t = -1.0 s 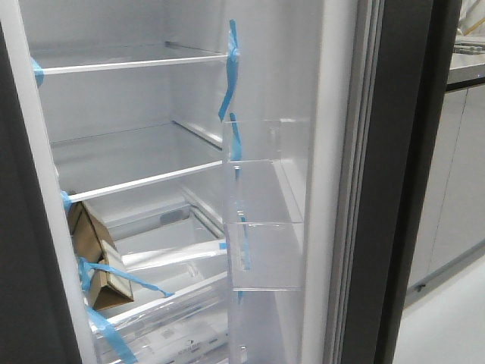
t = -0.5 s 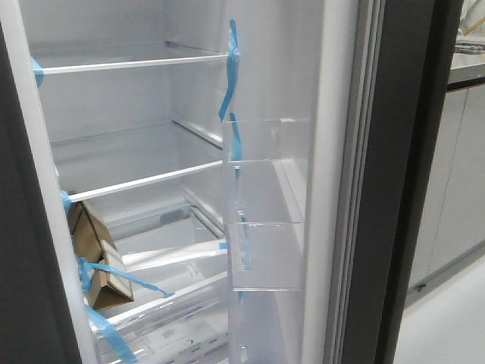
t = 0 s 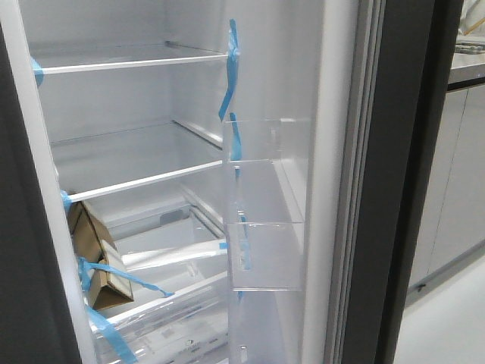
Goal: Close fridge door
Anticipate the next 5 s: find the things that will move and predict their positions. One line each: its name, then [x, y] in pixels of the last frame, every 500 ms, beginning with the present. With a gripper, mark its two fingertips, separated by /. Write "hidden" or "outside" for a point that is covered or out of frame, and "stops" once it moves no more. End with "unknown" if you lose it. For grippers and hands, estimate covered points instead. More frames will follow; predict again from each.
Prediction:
dark gray fridge door: [343, 186] [275, 182] [207, 177] [192, 176] [177, 174] stops
black robot gripper: outside outside outside outside [145, 0]/[156, 4] [127, 2]/[146, 11] outside outside outside outside outside

